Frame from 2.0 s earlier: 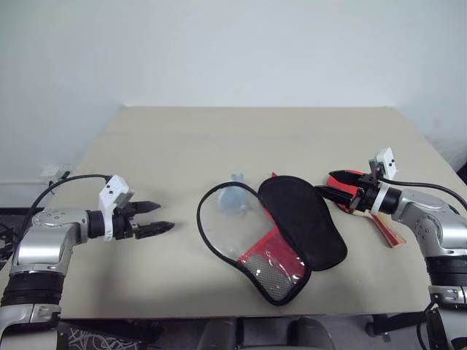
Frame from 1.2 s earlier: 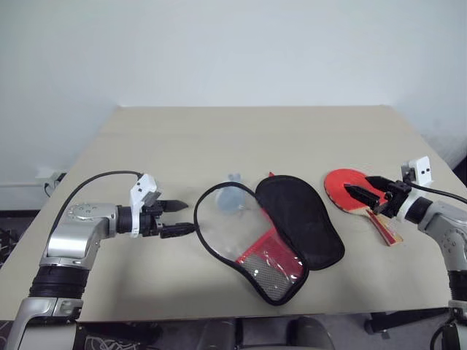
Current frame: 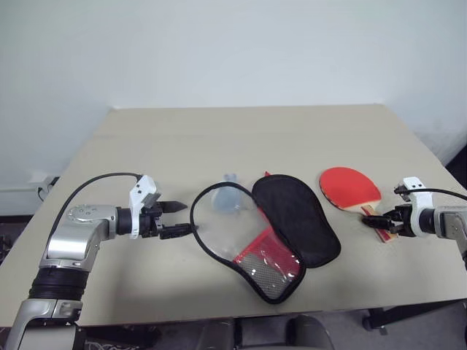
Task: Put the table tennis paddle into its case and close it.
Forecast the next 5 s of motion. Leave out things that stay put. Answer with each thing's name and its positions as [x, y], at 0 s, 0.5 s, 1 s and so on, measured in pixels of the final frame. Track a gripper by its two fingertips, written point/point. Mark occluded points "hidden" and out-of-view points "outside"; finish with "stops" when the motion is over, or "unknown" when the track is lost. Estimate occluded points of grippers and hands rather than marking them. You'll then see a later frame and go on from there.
red table tennis paddle: [354, 198] [349, 194] [345, 190] [335, 174] [301, 179] [267, 191] [282, 200] [286, 207] [283, 207] stops
red and black paddle case: [266, 232] [262, 231] [259, 230] [256, 230] [258, 230] [258, 231] [260, 234] stops
blue and white plush keychain: [226, 195] [223, 195] [219, 195] stops
left gripper: [198, 227]/[188, 206] [198, 228]/[188, 207] [198, 229]/[187, 208] [197, 229]/[185, 208] [181, 228]/[169, 206] [183, 228]/[172, 205] [190, 227]/[179, 203] [194, 224]/[183, 202] [196, 224]/[185, 202] [196, 224]/[185, 202] [202, 220]/[190, 196]
right gripper: [361, 219]/[371, 217] [356, 214]/[367, 212] [353, 209]/[361, 206] [346, 192]/[353, 188] [312, 198]/[319, 194] [282, 210]/[290, 206] [295, 218]/[303, 214] [300, 226]/[307, 221] [295, 227]/[305, 219] [290, 228]/[303, 217] [299, 163]/[317, 154]

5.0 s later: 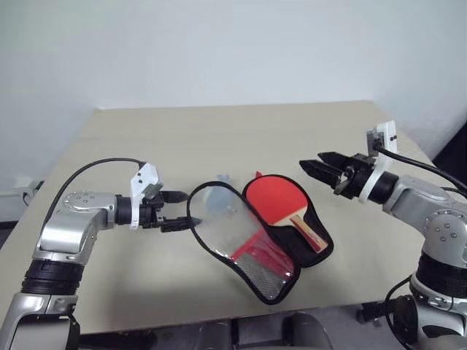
red and black paddle case: [261, 233] [271, 227] [279, 221] [285, 218] [287, 217] [287, 217] [286, 217] [285, 217] stops
left gripper: [202, 220]/[190, 196] [221, 198]/[212, 176] [234, 186]/[219, 165] [240, 180]/[225, 158] [233, 183]/[217, 161] [227, 184]/[210, 164] [224, 185]/[206, 165] [215, 197]/[199, 179] [225, 205]/[211, 188] [226, 205]/[212, 192] [224, 192]/[212, 182]
right gripper: [299, 163]/[317, 154] [306, 156]/[326, 152] [310, 150]/[327, 149] [302, 166]/[321, 162] [284, 182]/[304, 176] [261, 185]/[280, 179] [259, 184]/[275, 181] [260, 190]/[271, 187] stops

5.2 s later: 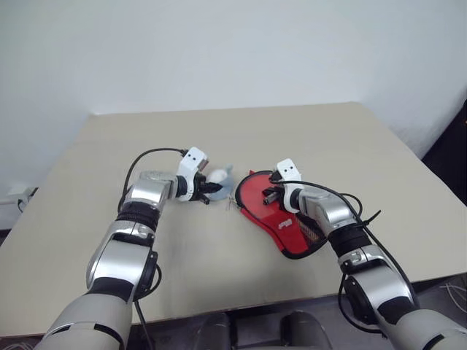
blue and white plush keychain: [219, 183] [218, 173] [225, 161] [238, 156] [244, 154] [249, 157] [241, 161] [242, 183] [236, 195] [224, 191] [220, 187]
left gripper: [223, 187]/[212, 177] [221, 177]/[210, 168] [228, 166]/[218, 158] [242, 162]/[231, 154] [248, 160]/[238, 153] [257, 166]/[246, 156] [249, 169]/[237, 157] [246, 178]/[234, 163] [238, 185]/[227, 168] [236, 207]/[228, 186] [247, 229]/[237, 212]
right gripper: [262, 192]/[272, 189] [262, 191]/[272, 188] [261, 193]/[272, 190] [260, 195]/[271, 192] [260, 197]/[271, 193] [259, 197]/[270, 193] [259, 196]/[271, 193] [260, 194]/[271, 191] [260, 193]/[271, 190] [273, 186]/[283, 183] [281, 175]/[291, 172]

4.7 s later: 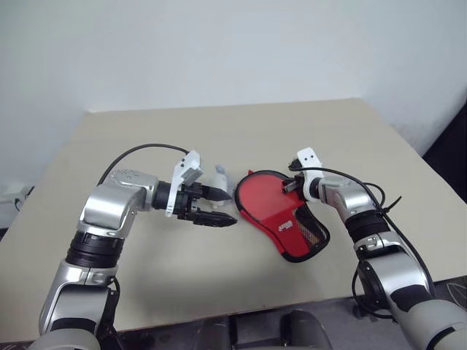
red table tennis paddle: [275, 204] [276, 204] [275, 204] [277, 203] [278, 203] [279, 203] [272, 208] [260, 219] [247, 229] [248, 240] [244, 240]
red and black paddle case: [281, 215] [282, 215] [281, 215] [283, 213] [284, 213] [285, 214] [278, 219] [266, 230] [254, 240] [256, 252] [251, 252]
blue and white plush keychain: [220, 187] [220, 187] [219, 186] [221, 186] [222, 186] [224, 186] [217, 188] [202, 193] [188, 197] [186, 199] [184, 199]
left gripper: [238, 221]/[232, 198] [254, 230]/[244, 217] [270, 221]/[265, 216] [272, 213]/[266, 208] [261, 211]/[257, 206] [256, 210]/[253, 206] [247, 216]/[244, 212] [235, 231]/[231, 226] [222, 245]/[218, 240] [223, 257]/[218, 252] [217, 258]/[213, 253]
right gripper: [282, 181]/[291, 179] [280, 173]/[291, 169] [277, 171]/[291, 163] [278, 170]/[292, 162] [279, 169]/[294, 161] [280, 168]/[295, 161] [278, 168]/[293, 160] [276, 167]/[291, 160] [274, 167]/[288, 160] stops

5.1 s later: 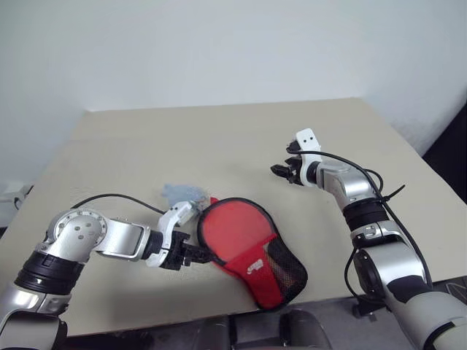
left gripper: [215, 257]/[212, 252] [198, 258]/[187, 250] [236, 254]/[227, 226] [242, 243]/[232, 222] [245, 237]/[239, 224] [247, 235]/[242, 225] [247, 235]/[242, 225] [246, 236]/[241, 225] [233, 238]/[227, 228] [208, 234]/[204, 224] [201, 234]/[198, 225]
right gripper: [270, 168]/[285, 161] [269, 168]/[283, 160] [266, 157]/[280, 150] [254, 156]/[268, 149] [240, 155]/[253, 147] [215, 165]/[231, 156] [196, 187]/[215, 176] [191, 177]/[213, 170] [229, 158]/[248, 150] [275, 203]/[283, 188] [286, 234]/[287, 222]

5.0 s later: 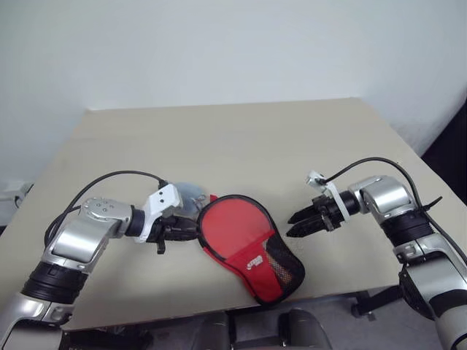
red table tennis paddle: [242, 236] [241, 238] [240, 239] [234, 243] [233, 243] [232, 244] stops
red and black paddle case: [250, 247] [247, 249] [245, 251] [238, 254] [236, 255] [235, 257] stops
blue and white plush keychain: [185, 198] [186, 196] [187, 193] [190, 190] [190, 190] [188, 191] [188, 192] [189, 192] [188, 192] [186, 192] [184, 192]
left gripper: [201, 234]/[198, 225] [208, 227]/[205, 218] [215, 220]/[211, 212] [224, 211]/[220, 203] [240, 213]/[235, 204] [234, 221]/[230, 211] [229, 232]/[226, 222] [235, 241]/[231, 231] [234, 244]/[230, 234] [227, 251]/[223, 238] [217, 254]/[215, 242]
right gripper: [286, 234]/[287, 222] [279, 246]/[279, 236] [271, 259]/[271, 249] [258, 273]/[259, 263] [251, 272]/[252, 264] [272, 248]/[273, 229] [249, 190]/[259, 177] [219, 182]/[235, 170] [202, 189]/[221, 177] [194, 191]/[214, 179] [193, 190]/[212, 178]

